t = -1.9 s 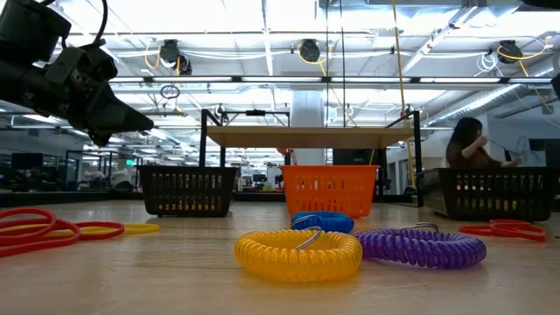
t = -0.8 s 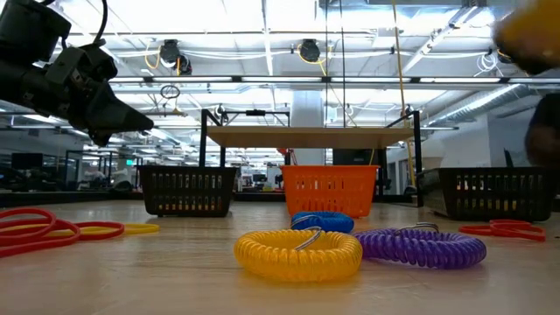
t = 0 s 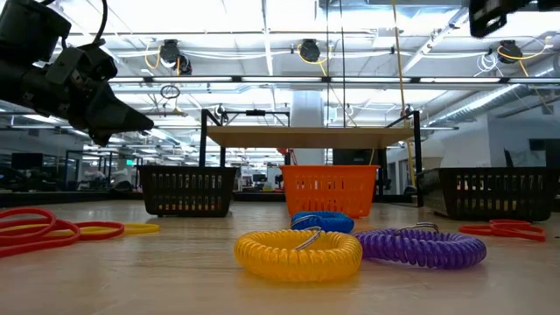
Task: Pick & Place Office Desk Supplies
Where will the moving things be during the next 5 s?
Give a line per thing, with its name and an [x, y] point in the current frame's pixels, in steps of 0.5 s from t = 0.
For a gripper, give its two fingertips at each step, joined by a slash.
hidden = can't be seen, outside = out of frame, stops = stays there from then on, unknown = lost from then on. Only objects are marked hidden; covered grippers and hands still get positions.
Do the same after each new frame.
yellow spiral wrist coil: hidden [484, 7] [449, 66] hidden hidden hidden hidden hidden hidden hidden hidden
robot's left gripper: [153, 122]/[153, 122] [153, 122]/[153, 122] [153, 122]/[153, 122] [153, 122]/[153, 122] [153, 122]/[153, 122] [153, 122]/[153, 122] [153, 121]/[153, 120] [154, 119]/[154, 118] [154, 123]/[154, 122] [149, 127]/[149, 126] [146, 131]/[145, 131]
robot's right gripper: outside outside [453, 80]/[450, 83] [463, 148]/[462, 149] [464, 127]/[459, 135] [443, 25]/[434, 38] [455, 38]/[455, 38] [445, 57]/[445, 57] [446, 72]/[446, 72] [441, 99]/[441, 99] [437, 116]/[437, 116]

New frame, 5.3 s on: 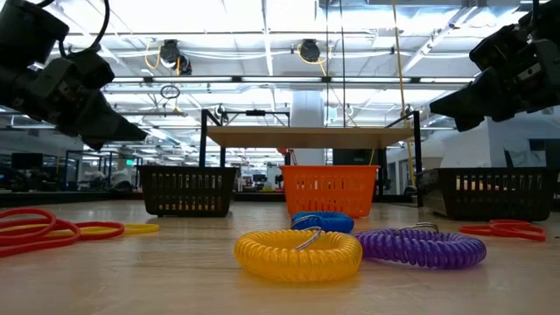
red rubber band: [51, 227] [51, 227] [51, 227] [51, 227] [51, 227] [51, 227] [21, 95] hidden hidden [96, 69] [111, 82]
red rubber band: [24, 236] [24, 236] [24, 236] [24, 236] [24, 236] [24, 236] [32, 237] [37, 238] stops
robot's left gripper: [145, 134]/[145, 133] [144, 114]/[143, 114] [71, 166]/[62, 163] outside [5, 246]/outside outside [45, 5]/[44, 5] outside outside [121, 26]/[121, 26] [121, 39]/[121, 39]

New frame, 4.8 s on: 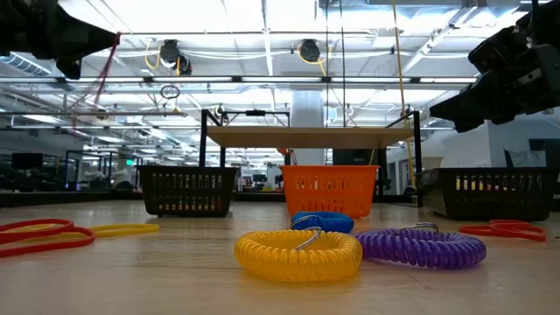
red rubber band: [94, 84] [136, 79] [205, 140] hidden hidden hidden hidden hidden hidden hidden hidden
robot's left gripper: [117, 36]/[117, 36] [146, 39]/[146, 39] [203, 108]/[203, 108] [192, 152]/[192, 152] [192, 155]/[193, 154] [189, 57]/[190, 45] [141, 60]/[141, 59] [141, 82]/[141, 82] [141, 108]/[141, 108] [140, 110]/[140, 110] [141, 134]/[141, 133]

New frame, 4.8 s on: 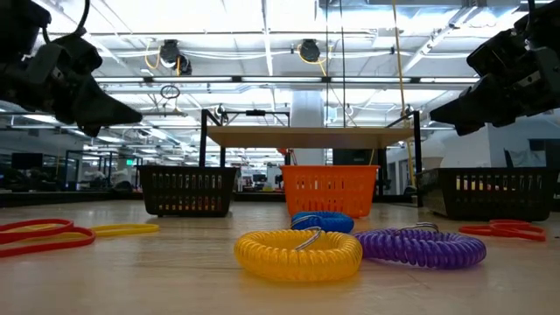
purple spiral wrist coil: [418, 248] [418, 248] [418, 248] [418, 248] [418, 248] [418, 248] [418, 248] [418, 248] [418, 248] [411, 249] [392, 176]
robot's left gripper: [140, 120]/[140, 120] [144, 132]/[144, 132] [145, 129]/[145, 129] [145, 129]/[145, 129] [148, 119]/[148, 118] stops
robot's right gripper: [437, 119]/[437, 120] [429, 102]/[428, 102] [393, 94]/[392, 95] [375, 93]/[359, 105] [394, 95]/[373, 109] [399, 95]/[374, 118] [373, 163]/[362, 174] [422, 160]/[398, 176] [419, 175]/[399, 181] [411, 213]/[392, 208] [392, 207]/[391, 207]

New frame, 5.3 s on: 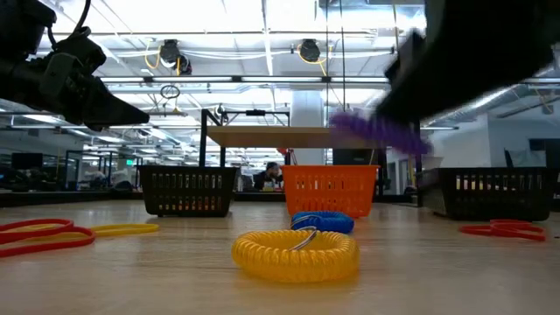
purple spiral wrist coil: [381, 133] hidden [429, 3] [437, 7] [446, 11] [438, 43] [434, 57] [433, 58] [428, 60] [402, 68] [377, 75]
robot's left gripper: [149, 118]/[148, 118] [149, 118]/[148, 117] [149, 118]/[148, 117] [149, 118]/[148, 117] [152, 108]/[151, 108] [154, 94]/[154, 94] [154, 94]/[154, 93] [151, 111]/[150, 109] stops
robot's right gripper: [355, 86]/[355, 87] outside outside [434, 24]/[433, 25] [441, 26]/[441, 27] [435, 52]/[434, 53] [432, 64]/[431, 65] [432, 69]/[431, 69] [432, 69]/[431, 69] [427, 52]/[427, 53] [381, 56]/[381, 56]

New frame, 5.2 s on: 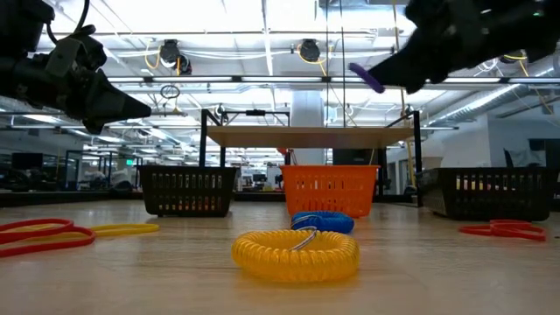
robot's left gripper: [151, 112]/[150, 111] [151, 112]/[150, 110] [151, 112]/[150, 110] [149, 115]/[149, 114] [150, 108]/[150, 107] [150, 108]/[150, 108] [147, 120]/[147, 120] [145, 129]/[145, 128] [142, 138]/[142, 138] [140, 153]/[140, 152] [139, 154]/[139, 154]
robot's right gripper: [359, 71]/[359, 71] [323, 124]/[323, 124] [322, 169]/[322, 169] [314, 120]/[317, 125] [374, 55]/[372, 60] [406, 57]/[406, 58] [427, 55]/[427, 55] [427, 74]/[427, 74] [421, 98]/[420, 98] [417, 104]/[417, 104] [417, 105]/[416, 105]

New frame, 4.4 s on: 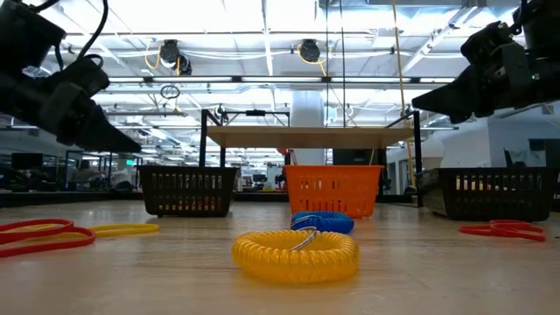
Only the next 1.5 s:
robot's right gripper: [418, 106]/[418, 106] [417, 104]/[416, 105] [416, 96]/[416, 96] [472, 69]/[472, 69]

